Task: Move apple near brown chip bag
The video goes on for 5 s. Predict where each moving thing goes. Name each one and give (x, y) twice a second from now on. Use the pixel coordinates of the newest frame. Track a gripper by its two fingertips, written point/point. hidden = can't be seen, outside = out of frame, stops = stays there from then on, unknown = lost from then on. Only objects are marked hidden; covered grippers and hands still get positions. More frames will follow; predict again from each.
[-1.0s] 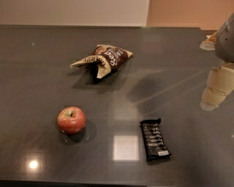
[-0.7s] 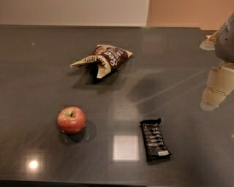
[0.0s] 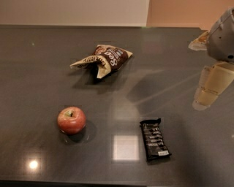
red apple: (72, 121) (72, 121) (72, 121) (72, 121) (72, 121) (72, 121) (72, 121) (72, 120) (74, 119) (87, 107) (98, 92)
robot gripper: (198, 107)/(191, 46) (171, 111)/(162, 53) (144, 115)/(132, 60) (125, 124)/(112, 70) (107, 135)/(93, 81) (94, 144)/(80, 90) (84, 146)/(71, 97) (78, 143)/(69, 102) (78, 133)/(72, 106) (90, 121)/(84, 93) (100, 106)/(96, 80)

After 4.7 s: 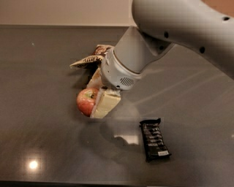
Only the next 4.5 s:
red apple: (91, 102) (101, 87) (112, 71) (120, 61) (125, 63) (128, 65) (129, 66) stops
robot gripper: (94, 117)/(88, 89) (103, 100)/(100, 76) (112, 84)/(111, 62) (119, 74)/(121, 54) (123, 74)/(125, 56) (127, 75)/(129, 58) (127, 76)/(129, 59) (127, 78)/(131, 58) (127, 82)/(134, 53) (127, 84)/(136, 50)

